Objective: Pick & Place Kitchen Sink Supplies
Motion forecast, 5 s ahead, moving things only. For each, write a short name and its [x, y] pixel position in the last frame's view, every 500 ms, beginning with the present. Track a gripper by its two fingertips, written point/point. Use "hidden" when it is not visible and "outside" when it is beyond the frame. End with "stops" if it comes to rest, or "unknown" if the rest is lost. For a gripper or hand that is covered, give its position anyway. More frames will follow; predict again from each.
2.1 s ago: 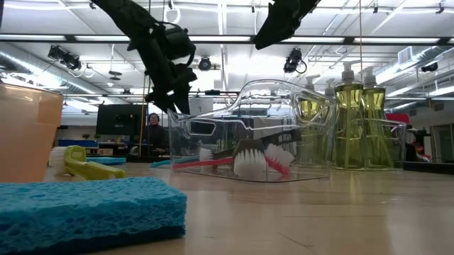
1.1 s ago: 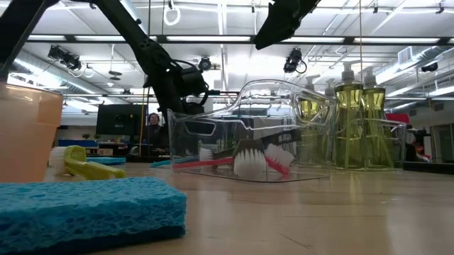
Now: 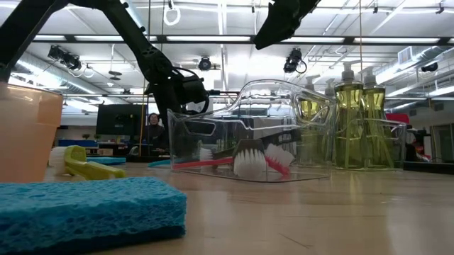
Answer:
blue dish brush: [180, 159] [181, 153] [182, 128] [194, 86] [211, 39] [212, 18] [223, 28] [230, 63] [229, 105] [221, 148] [221, 148]
robot's left gripper: [188, 166]/[190, 165] [188, 163]/[190, 162] [190, 136]/[192, 135] [199, 93]/[201, 90] [221, 40]/[221, 36] [227, 18]/[226, 13] [233, 29]/[231, 25] [240, 74]/[238, 72] [238, 105]/[233, 103] [239, 99]/[231, 94] [218, 82]/[213, 79]
robot's right gripper: [254, 43]/[257, 48] [254, 43]/[257, 48] [254, 43]/[257, 48] [259, 44]/[261, 49] [290, 24]/[290, 28] [323, 10]/[323, 10] [328, 7]/[328, 7] [328, 7]/[328, 7] [328, 7]/[328, 7] [328, 7]/[328, 7] [319, 5]/[319, 5]

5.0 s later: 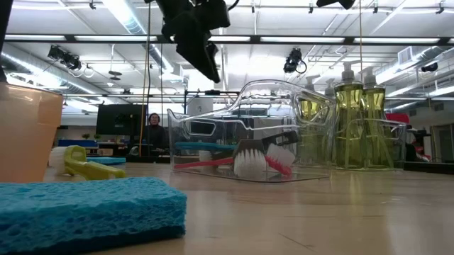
blue sponge: [104, 161] [104, 161] [104, 161] [104, 161] [104, 161] [104, 161] [104, 161] [104, 161] [104, 161] [106, 159] [117, 147]
robot's left gripper: [218, 82]/[213, 79] [182, 94]/[181, 88] [154, 102]/[156, 99] [117, 122]/[128, 121] [101, 125]/[114, 126] [98, 143]/[111, 143] [104, 143]/[117, 145] [102, 153]/[115, 157] [101, 162]/[111, 165] [106, 164]/[108, 164] [116, 150]/[116, 150]
robot's right gripper: [319, 5]/[319, 5] [310, 13]/[310, 14] [303, 19]/[303, 20] [290, 23]/[290, 23] [286, 30]/[286, 31] [285, 30]/[285, 30] [282, 27]/[282, 27] stops

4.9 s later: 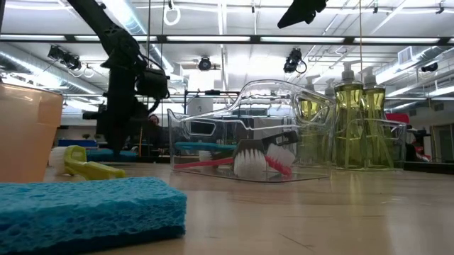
blue sponge: [112, 154] [135, 119] [149, 75] [137, 27] [112, 5] [74, 9] [31, 27] hidden hidden hidden hidden
robot's left gripper: [114, 155]/[114, 155] [136, 119]/[136, 119] [151, 76]/[151, 76] [134, 19]/[134, 19] outside outside outside outside outside outside [17, 33]/outside

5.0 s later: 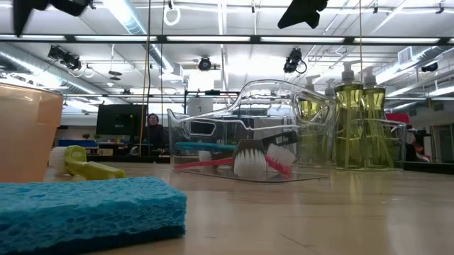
robot's left gripper: [17, 33]/outside [88, 56]/[50, 46] [112, 68]/[82, 61] [110, 75]/[80, 73] [98, 88]/[68, 87] [121, 89]/[91, 91] [137, 64]/[102, 58] [113, 120]/[75, 112] [100, 143]/[62, 135] [102, 147]/[65, 139] [109, 147]/[74, 139]

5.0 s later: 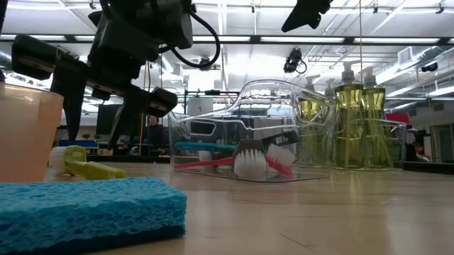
yellow-green dish brush: [85, 164] [85, 164] [85, 164] [92, 165] [92, 165] [131, 129] [170, 92] [209, 56] [221, 51] [233, 46] [243, 52]
robot's left gripper: [109, 147]/[74, 139] [109, 159]/[73, 151] [101, 170]/[65, 162] [90, 172]/[71, 168] [85, 170]/[79, 169] [88, 154]/[84, 153] [128, 107]/[125, 106] [187, 68]/[184, 67] [209, 59]/[207, 58] [215, 60]/[214, 60] [228, 52]/[226, 52]
robot's right gripper: [283, 31]/[283, 31] [283, 31]/[283, 31] [283, 31]/[283, 31] [282, 30]/[282, 30] [282, 30]/[282, 30] [282, 30]/[282, 30] [285, 20]/[285, 20] outside outside outside outside

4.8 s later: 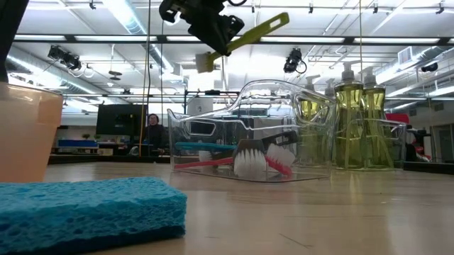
yellow-green dish brush: [240, 43] [247, 66] [253, 89] [260, 109] [265, 121] [266, 126] [266, 131] [260, 137] [253, 143] [246, 148] [245, 149]
robot's left gripper: [224, 54]/[223, 54] [229, 69]/[227, 69] [233, 97]/[231, 96] [240, 117]/[238, 116] [244, 129]/[242, 129] [243, 132]/[241, 132] [246, 132]/[238, 131] [248, 122]/[233, 121] [247, 89]/[233, 87] [228, 68]/[209, 64] [207, 29]/[181, 22]

